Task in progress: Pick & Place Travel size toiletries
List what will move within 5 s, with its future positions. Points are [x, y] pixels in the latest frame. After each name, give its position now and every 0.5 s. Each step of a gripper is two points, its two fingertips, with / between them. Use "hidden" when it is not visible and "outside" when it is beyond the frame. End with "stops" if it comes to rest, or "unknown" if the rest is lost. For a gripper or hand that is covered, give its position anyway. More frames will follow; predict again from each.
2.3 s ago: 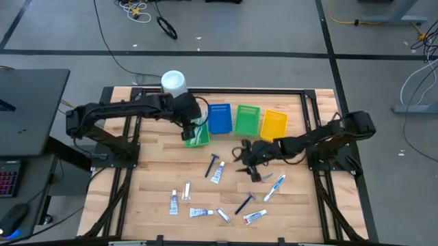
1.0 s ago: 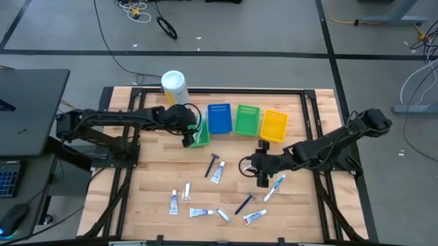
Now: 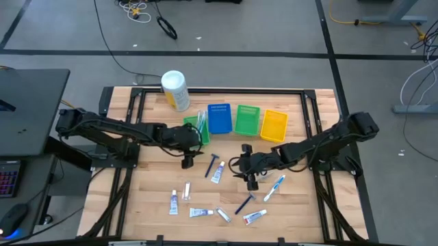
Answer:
robot's left gripper: [203, 145]/[204, 153] [203, 144]/[204, 151] [204, 143]/[205, 151] [204, 143]/[205, 151] [200, 154]/[202, 161] [176, 181]/[180, 184] [163, 200]/[171, 203] [170, 196]/[178, 198] [169, 200]/[176, 202] [176, 201]/[180, 207] [178, 205]/[178, 214]
robot's right gripper: [233, 176]/[232, 166] [243, 171]/[242, 162] [224, 175]/[221, 165] [223, 170]/[220, 160] [224, 169]/[221, 159] [223, 159]/[221, 149] [221, 151]/[220, 141] [215, 151]/[214, 140] stops

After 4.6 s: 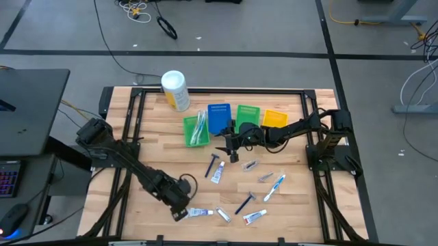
small toothpaste tube: [179, 209] [180, 209] hidden hidden hidden [190, 197] [202, 173] [214, 148] [218, 131] [220, 114] [220, 110]
silver nail clipper: hidden [188, 191] [188, 191] [188, 191] [188, 190] [189, 188] [190, 183] [191, 177] stops
robot's left gripper: [178, 203]/[181, 210] [178, 205]/[177, 213] [180, 201]/[178, 213] [181, 202]/[178, 213] [181, 202]/[180, 209] [188, 196]/[188, 202] [200, 177]/[201, 183] [213, 136]/[215, 140] [221, 113]/[223, 117] [218, 106]/[221, 110] [219, 112]/[222, 115]
robot's right gripper: [215, 148]/[215, 136] [217, 149]/[216, 138] [218, 152]/[217, 141] [218, 153]/[217, 142] [218, 153]/[217, 142] [221, 158]/[220, 147] [236, 160]/[235, 149] [242, 164]/[242, 154] [240, 166]/[240, 155] [237, 166]/[237, 155] [236, 165]/[237, 155]

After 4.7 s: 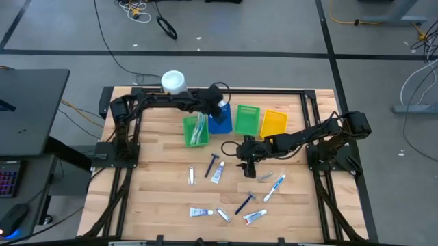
small toothpaste tube: [220, 108] [220, 111] [219, 115] stops
silver nail clipper: hidden hidden hidden [250, 165] [250, 165] [250, 165] [249, 165] [248, 165] [247, 165] [239, 135] hidden
robot's left gripper: [217, 109]/[220, 112] [219, 112]/[223, 117] [213, 110]/[218, 116] [199, 110]/[203, 119] [196, 135]/[199, 144] [186, 154]/[190, 160] [188, 152]/[193, 158] [189, 151]/[194, 157] [189, 148]/[194, 154] [188, 137]/[194, 143] [188, 137]/[194, 143]
robot's right gripper: [237, 165]/[237, 155] [236, 165]/[237, 155] [232, 165]/[232, 154] [228, 169]/[228, 158] [227, 173]/[225, 161] [227, 169]/[227, 158] [252, 171]/[251, 160] [253, 170]/[252, 163] [249, 168]/[249, 165] [239, 136]/[239, 133] [246, 114]/[247, 111]

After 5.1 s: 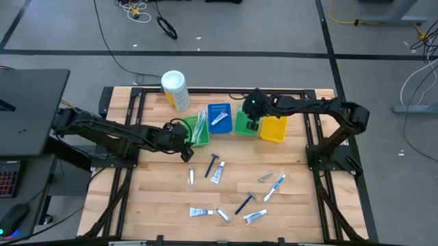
robot's left gripper: [188, 137]/[194, 143] [188, 137]/[194, 143] [188, 137]/[194, 143] [189, 136]/[194, 143] [190, 136]/[196, 142] [191, 136]/[196, 142] [192, 137]/[197, 144] [195, 138]/[200, 144] [195, 142]/[200, 149] [200, 142]/[204, 150] [204, 141]/[207, 149]
robot's right gripper: [247, 114]/[247, 111] [248, 116]/[249, 110] [237, 139]/[237, 131] [239, 179]/[237, 171] [243, 204]/[239, 197] [241, 210]/[238, 203] [242, 207]/[240, 202] [241, 206]/[240, 204] [240, 200]/[240, 198] [257, 144]/[257, 143] [269, 118]/[270, 117]

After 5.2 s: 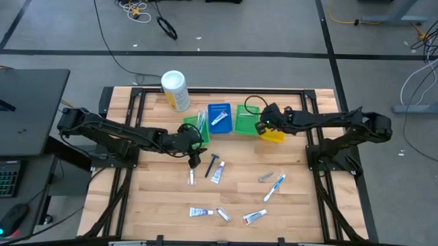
robot's left gripper: [204, 141]/[207, 149] [204, 140]/[207, 148] [204, 140]/[207, 148] [204, 143]/[207, 150] [203, 145]/[207, 152] [191, 155]/[196, 160] [189, 158]/[194, 163] [190, 154]/[195, 160] [191, 147]/[196, 153] [191, 137]/[197, 143] [191, 137]/[197, 143]
robot's right gripper: [266, 117]/[268, 117] [271, 124]/[272, 123] [268, 123]/[272, 121] [257, 115]/[261, 112] [240, 137]/[241, 131] [237, 141]/[237, 133] [233, 146]/[233, 137] [267, 176]/[264, 167] [275, 188]/[272, 180] [275, 193]/[271, 184] [268, 191]/[267, 189]

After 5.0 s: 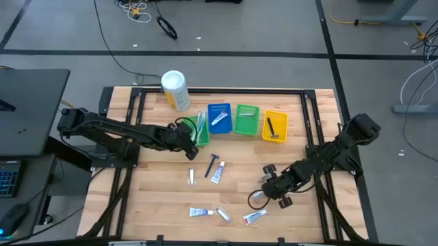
wrapped blue and white toothbrush: [268, 187] [246, 168] [232, 153] [230, 153] [228, 154] [226, 155] [224, 155] [220, 153] [212, 142] [205, 132] [199, 124]
robot's left gripper: [191, 137]/[197, 143] [207, 146]/[211, 152] [217, 156]/[220, 160] [223, 154]/[226, 158] [221, 156]/[224, 160] [221, 157]/[222, 159] [220, 157]/[221, 158] [220, 157]/[221, 158] [220, 154]/[220, 154] [206, 137]/[207, 138] [192, 125]/[194, 126]
robot's right gripper: [268, 191]/[267, 189] [243, 172]/[242, 171] [228, 152]/[228, 151] [230, 157]/[230, 156] [224, 151]/[224, 150] [223, 156]/[222, 154] [222, 157]/[222, 156] [222, 158]/[222, 156] [223, 153]/[223, 147] [228, 154]/[229, 147] [226, 153]/[227, 146]

